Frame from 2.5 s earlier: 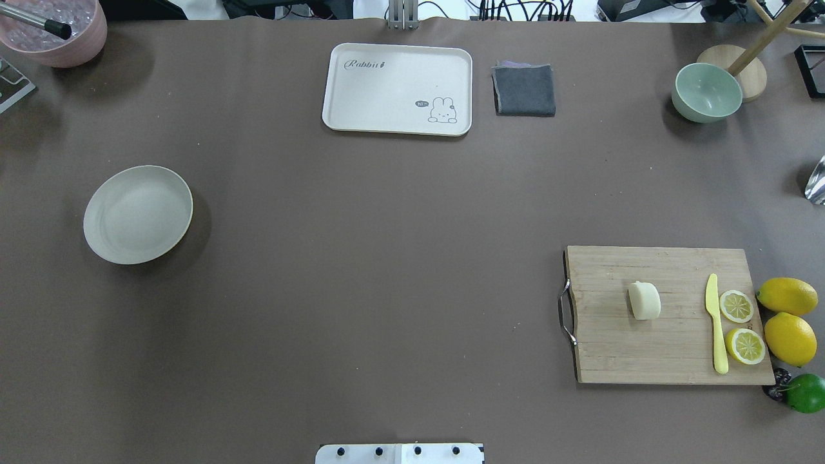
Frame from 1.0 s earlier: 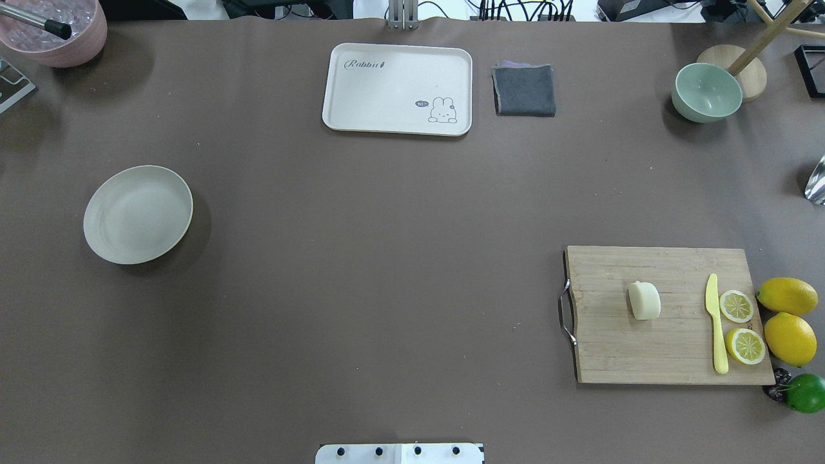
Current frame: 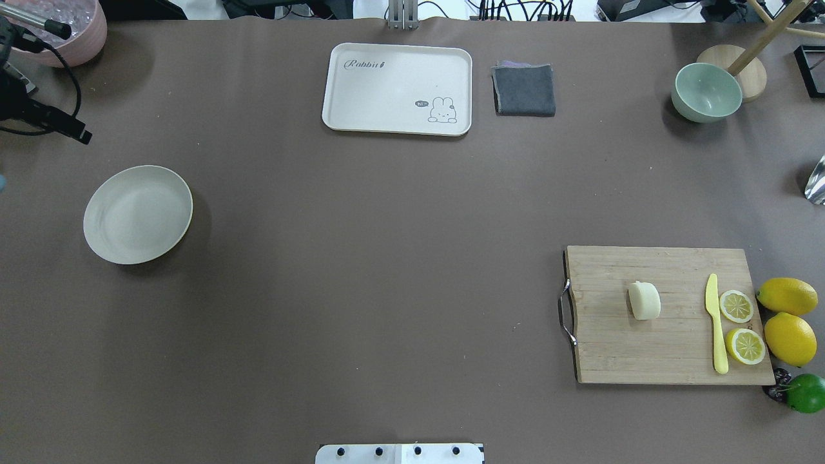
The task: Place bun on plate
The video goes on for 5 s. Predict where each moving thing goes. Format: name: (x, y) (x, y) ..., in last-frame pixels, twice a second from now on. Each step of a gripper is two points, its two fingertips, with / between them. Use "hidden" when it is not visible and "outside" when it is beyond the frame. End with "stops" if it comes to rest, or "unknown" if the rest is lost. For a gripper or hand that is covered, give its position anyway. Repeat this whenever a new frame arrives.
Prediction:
round cream plate: (138, 214) (138, 214) (138, 214) (138, 214) (146, 210) (168, 202) (226, 187) (327, 199) (396, 250) (417, 273) (419, 273)
robot's left gripper: (47, 126)/(89, 140) (88, 168)/(123, 184) (88, 178)/(118, 192) (91, 182)/(116, 194) (109, 190)/(110, 190) (119, 187)/(121, 188) (167, 158)/(168, 158) (281, 180)/(283, 180) (348, 238)/(350, 238) (362, 252)/(368, 254) (327, 209)/(360, 222)

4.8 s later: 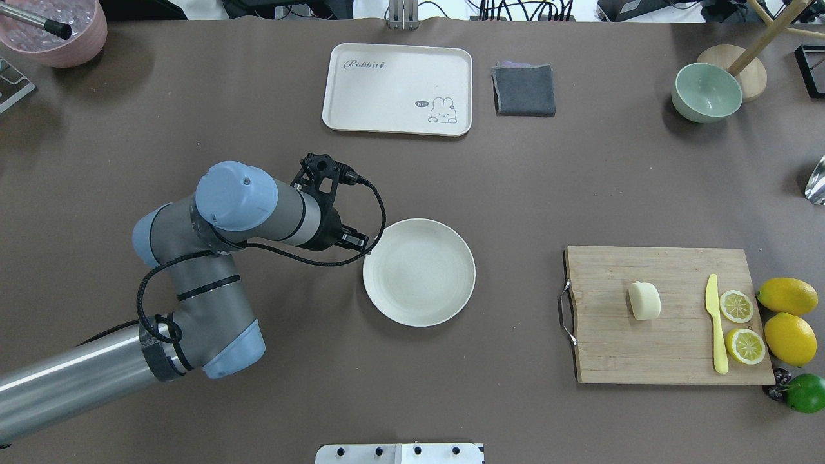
white steamed bun: (644, 300) (644, 300) (644, 300) (644, 300) (644, 300) (644, 300) (644, 300) (644, 300) (643, 299) (623, 266) (589, 225)
robot's left gripper: (347, 235)/(365, 242) (291, 168)/(332, 181) (206, 105)/(246, 119) (183, 96)/(224, 110) (174, 90)/(217, 105) (173, 90)/(216, 106) (173, 91)/(216, 107) (176, 95)/(219, 111) (177, 95)/(220, 112) (178, 95)/(221, 111) (186, 101)/(228, 117)
robot's right gripper: outside outside (769, 88)/(824, 97) (647, 157)/(699, 165) (603, 231)/(653, 235) (617, 274)/(668, 275) (614, 291)/(664, 290) (622, 295)/(660, 294) (633, 293)/(646, 293) (631, 262)/(638, 262) (582, 215)/(587, 215)

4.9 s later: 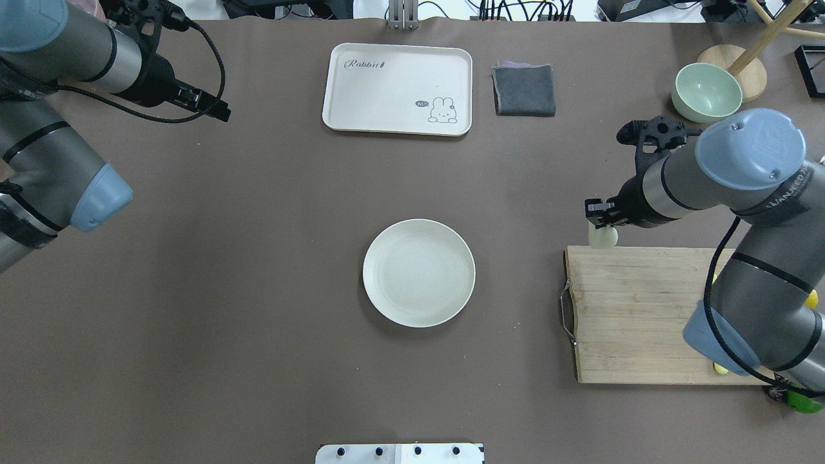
white steamed bun: (602, 231) (530, 215) (469, 227) (435, 249) (412, 256) (403, 257) (397, 247) stops
robot's left gripper: (184, 99)/(227, 116) (203, 106)/(244, 124) (213, 112)/(253, 131) (223, 120)/(262, 139) (227, 123)/(266, 143) (226, 125)/(265, 144) (226, 126)/(265, 145) (228, 125)/(268, 144) (222, 113)/(263, 130) (159, 70)/(206, 82) (61, 33)/(114, 35)
robot's right gripper: (593, 222)/(599, 222) (517, 198)/(522, 197) (464, 219)/(470, 218) (429, 244)/(434, 242) (407, 253)/(411, 252) (387, 259)/(417, 250) (381, 258)/(428, 245) (422, 215)/(469, 207) (507, 138)/(556, 134) (635, 92)/(685, 88) (762, 119)/(814, 111)

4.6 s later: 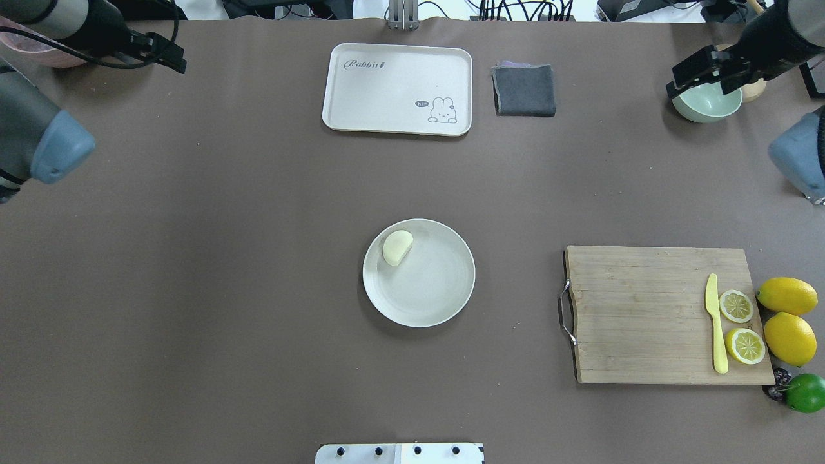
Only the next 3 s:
robot's left gripper: (129, 56)/(178, 65) (38, 30)/(92, 31) outside/(36, 29) outside/(1, 35) outside outside outside
robot's right gripper: (675, 94)/(726, 90) (791, 129)/outside outside outside outside outside outside

